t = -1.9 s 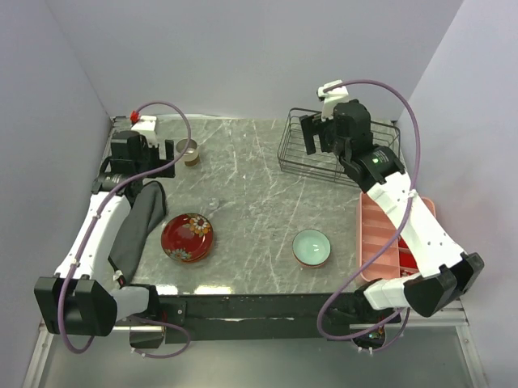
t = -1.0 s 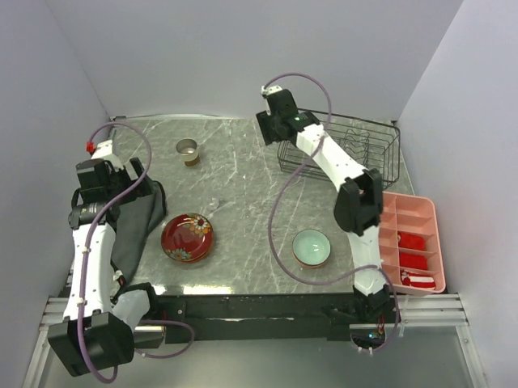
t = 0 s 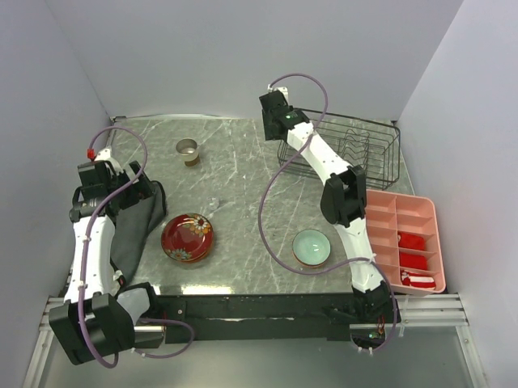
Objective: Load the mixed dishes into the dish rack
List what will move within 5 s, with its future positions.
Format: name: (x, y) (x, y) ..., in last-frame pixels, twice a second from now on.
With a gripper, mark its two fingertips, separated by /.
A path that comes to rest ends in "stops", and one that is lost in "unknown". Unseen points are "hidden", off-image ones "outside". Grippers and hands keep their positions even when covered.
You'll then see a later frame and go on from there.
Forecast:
black wire dish rack: (338, 150) (340, 149) (323, 156) (312, 166) (285, 168) (291, 167) (287, 169) (281, 170) (277, 168) stops
robot's left gripper: (129, 198)/(154, 187) (130, 201)/(155, 189) (127, 200)/(153, 189) (126, 197)/(153, 188) (130, 197)/(156, 191) (138, 191)/(164, 188) (150, 192)/(175, 194) (155, 191)/(179, 194) (155, 191)/(179, 195) (164, 169)/(186, 179) (198, 193)/(204, 204)
robot's right gripper: (274, 135)/(287, 134) (282, 140)/(282, 140) (266, 170)/(266, 170) (262, 197)/(262, 197) (272, 214)/(272, 214) (296, 217)/(296, 217) (298, 217)/(298, 217) (295, 219)/(295, 219) (283, 221)/(283, 215) (279, 204)/(286, 187) (302, 156)/(316, 147)

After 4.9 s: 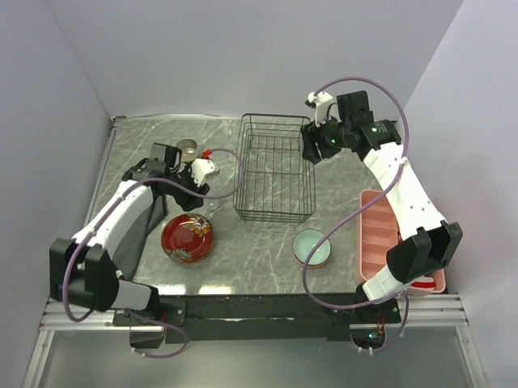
small clear glass: (213, 205) (213, 205) (213, 205) (212, 203) (211, 203) (211, 203) (209, 200) (197, 148) (219, 145) (237, 143) (248, 147)
robot's left gripper: (196, 193)/(203, 205) (212, 201)/(214, 208) (213, 205)/(213, 206) (212, 200)/(212, 200) (212, 195)/(214, 199) (211, 195)/(215, 202) (213, 198)/(213, 198) (203, 152)/(203, 152) (224, 163)/(224, 163) (240, 156)/(240, 156) (251, 163)/(251, 163)
robot's right gripper: (302, 157)/(317, 148) (299, 158)/(312, 150) (299, 158)/(312, 150) (298, 158)/(311, 151) (297, 159)/(310, 151) (297, 161)/(310, 154) (297, 162)/(310, 155) (280, 129)/(300, 122) (262, 120)/(268, 131) (259, 128)/(262, 145) (249, 131)/(253, 148)

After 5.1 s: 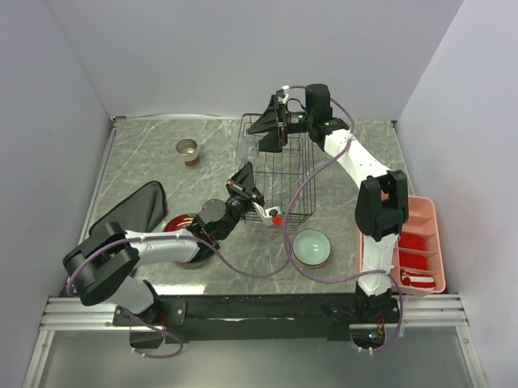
robot's left gripper: (252, 164)/(252, 164) (254, 166)/(254, 166) (255, 167)/(255, 167) (255, 163)/(256, 172) (232, 169)/(242, 188) (199, 178)/(217, 199) (180, 181)/(207, 197) (176, 181)/(203, 195) (174, 181)/(201, 195) (172, 183)/(200, 195) (170, 178)/(198, 190)
robot's right gripper: (248, 132)/(252, 148) (248, 136)/(251, 147) (249, 139)/(251, 148) (247, 132)/(250, 140) (251, 115)/(258, 113) (261, 109)/(271, 103) (246, 114)/(256, 107) (247, 116)/(257, 108) (249, 127)/(259, 119) (250, 127)/(263, 118) (252, 134)/(270, 123)

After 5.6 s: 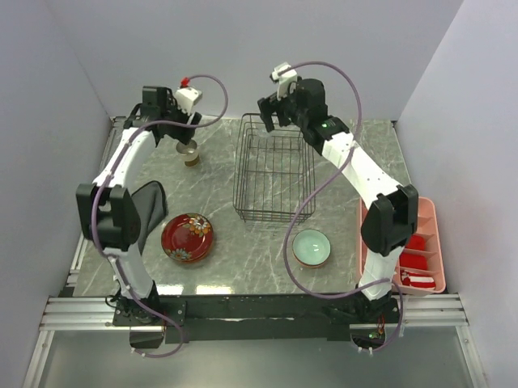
cream and brown metal cup: (189, 152) (189, 152) (188, 153) (188, 155) (200, 165) (215, 155) (232, 161) (237, 163) (238, 162) (238, 161) (238, 153)
robot's left gripper: (177, 123)/(194, 135) (190, 148)/(196, 153) (193, 156)/(195, 158) (192, 157)/(192, 158) (207, 178)/(207, 178) (222, 169)/(222, 169) (237, 176)/(237, 176) (241, 179)/(241, 179) (241, 177)/(241, 177) (242, 174)/(242, 180) (241, 182)/(242, 190)
robot's right gripper: (262, 116)/(285, 102) (266, 155)/(286, 143) (266, 155)/(287, 142) (265, 148)/(287, 137) (261, 133)/(275, 139) (254, 138)/(258, 152) (240, 141)/(244, 156) (237, 140)/(241, 154) (237, 144)/(241, 158) (237, 146)/(241, 157) (237, 137)/(242, 144)

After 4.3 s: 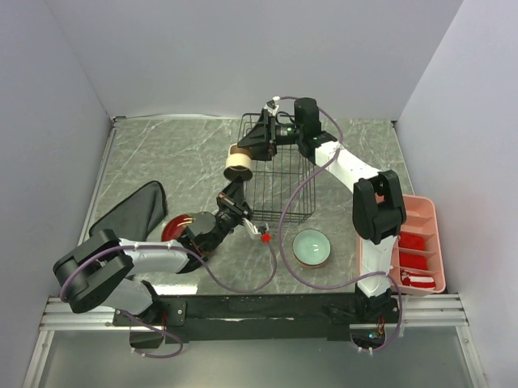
cream and brown metal cup: (239, 162) (237, 157) (247, 129) (265, 116) (279, 116) (283, 124) (287, 133) (289, 137) stops
robot's left gripper: (242, 177)/(242, 178) (246, 176)/(246, 185) (215, 185)/(224, 199) (198, 189)/(211, 209) (200, 189)/(214, 210) (202, 190)/(216, 210) (202, 190)/(217, 210) (194, 189)/(212, 210) (163, 153)/(188, 171) (179, 222)/(187, 245) (189, 248)/(192, 270)
robot's right gripper: (237, 146)/(241, 157) (236, 142)/(240, 151) (245, 116)/(255, 116) (263, 107)/(279, 100) (270, 109)/(286, 98) (274, 120)/(288, 110) (276, 124)/(291, 114) (283, 135)/(303, 123) (294, 119)/(319, 109) (297, 164)/(319, 151) (296, 166)/(318, 150)

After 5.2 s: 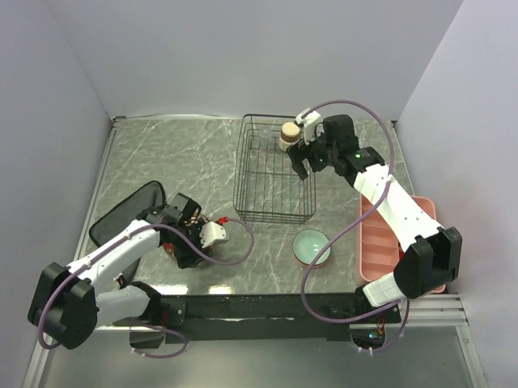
pale green bowl: (312, 247) (312, 247) (312, 247) (312, 247) (312, 247) (312, 247) (312, 247) (312, 247) (312, 247) (311, 244) (310, 228)
robot's left gripper: (193, 250)/(196, 266) (191, 259)/(191, 259) (185, 253)/(185, 253) (184, 250)/(184, 250) (186, 253)/(186, 253) (205, 232)/(206, 252) (221, 199)/(233, 214) (175, 173)/(196, 180) (164, 177)/(185, 183) (161, 176)/(182, 182) (167, 174)/(187, 180)
robot's right gripper: (294, 167)/(315, 151) (294, 174)/(314, 158) (290, 177)/(310, 160) (268, 177)/(288, 165) (247, 205)/(264, 205) (296, 182)/(315, 182) (306, 222)/(321, 211) (288, 250)/(304, 243) (295, 261)/(303, 259) (297, 247)/(297, 247) (304, 234)/(304, 234)

